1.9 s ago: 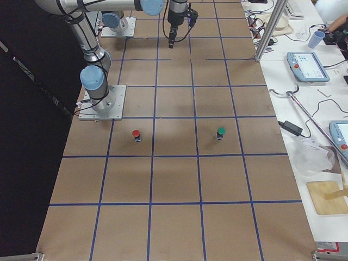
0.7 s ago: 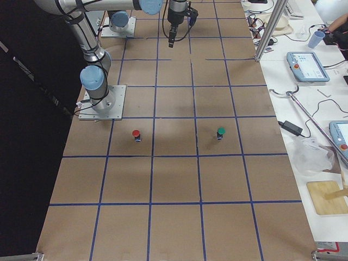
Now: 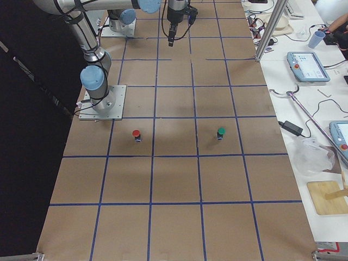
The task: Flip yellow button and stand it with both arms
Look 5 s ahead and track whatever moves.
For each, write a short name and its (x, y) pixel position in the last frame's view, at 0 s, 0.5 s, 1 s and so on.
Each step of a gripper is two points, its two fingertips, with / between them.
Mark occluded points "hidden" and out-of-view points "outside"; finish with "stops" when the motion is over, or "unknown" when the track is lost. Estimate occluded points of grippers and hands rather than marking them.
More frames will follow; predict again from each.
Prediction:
robot's left gripper: outside outside outside/(175, 1) outside/(174, 3) (178, 0)/(175, 3) outside/(177, 0) outside outside outside outside outside
robot's right gripper: (173, 36)/(170, 46) (174, 36)/(171, 47) (174, 35)/(171, 46) (174, 35)/(171, 46) (174, 35)/(171, 46) (174, 35)/(171, 46) (174, 35)/(171, 46) (177, 30)/(171, 41) (183, 16)/(170, 27) (189, 6)/(173, 12) outside/(175, 1)

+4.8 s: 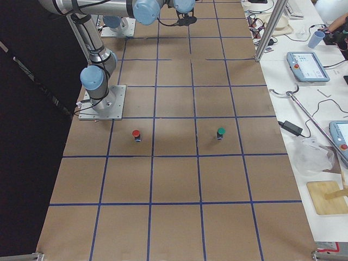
yellow push button: hidden hidden hidden hidden hidden hidden hidden hidden (173, 15) (173, 45) (172, 77)
robot's right gripper: (191, 0)/(174, 4) outside outside outside outside outside outside outside (187, 12)/(181, 16) (179, 41)/(175, 47) (173, 70)/(175, 77)

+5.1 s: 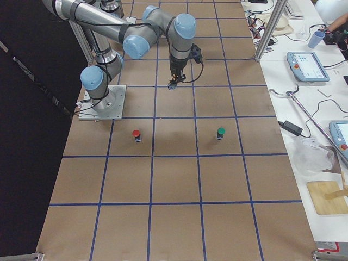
yellow push button: (172, 84) (175, 101) (177, 116) (177, 123) (176, 130) (176, 133) stops
robot's right gripper: (173, 76)/(176, 83) (172, 97)/(178, 102) (175, 115)/(182, 118) (176, 123)/(183, 125) (172, 129)/(179, 130) (171, 129)/(178, 131) (168, 128)/(179, 130) (166, 119)/(181, 125) (168, 92)/(179, 104) (170, 62)/(173, 76) (168, 40)/(165, 52)

